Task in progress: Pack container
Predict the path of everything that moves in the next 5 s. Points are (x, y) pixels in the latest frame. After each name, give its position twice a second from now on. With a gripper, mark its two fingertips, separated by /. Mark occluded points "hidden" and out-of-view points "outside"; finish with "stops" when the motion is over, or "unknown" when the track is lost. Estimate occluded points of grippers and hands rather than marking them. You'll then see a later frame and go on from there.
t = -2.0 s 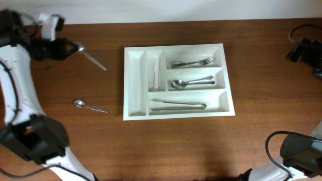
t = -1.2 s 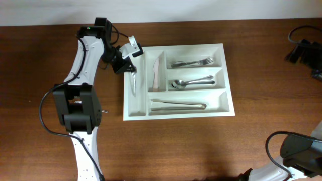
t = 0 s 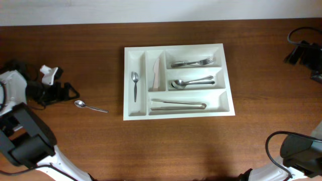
small metal teaspoon: (90, 107) (90, 107) (90, 107) (97, 93) (104, 79) (118, 67) (130, 77) (139, 80) stops
robot's left gripper: (63, 99)/(80, 95) (73, 102)/(84, 98) (78, 102)/(82, 101) (80, 102)/(80, 102) (77, 86)/(77, 86) (113, 53)/(113, 53) (127, 58)/(128, 62) (108, 29)/(124, 46) (39, 16)/(74, 27) (20, 23)/(64, 31) (20, 23)/(64, 31)
robot's right gripper: (286, 60)/(310, 76) (286, 60)/(310, 76) (285, 60)/(310, 76) (285, 60)/(310, 76) (285, 60)/(310, 76) (285, 60)/(310, 76) (285, 61)/(309, 77) (284, 62)/(309, 78) (286, 50)/(312, 61) (303, 64)/outside (297, 87)/outside

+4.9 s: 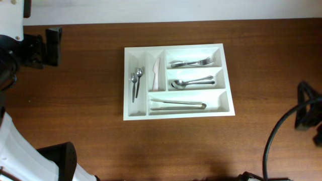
robot's left gripper: (20, 23)/(64, 31) (20, 23)/(64, 31) (20, 23)/(64, 31) (20, 23)/(64, 31) (20, 23)/(64, 31) (20, 23)/(64, 31) (16, 26)/(61, 33) (36, 63)/(82, 71) (87, 107)/(115, 114) (92, 116)/(118, 123) (90, 116)/(117, 122)
robot's right gripper: (298, 83)/outside (298, 89)/outside (247, 115)/(283, 107) (219, 132)/(244, 125) (215, 133)/(238, 125) stops

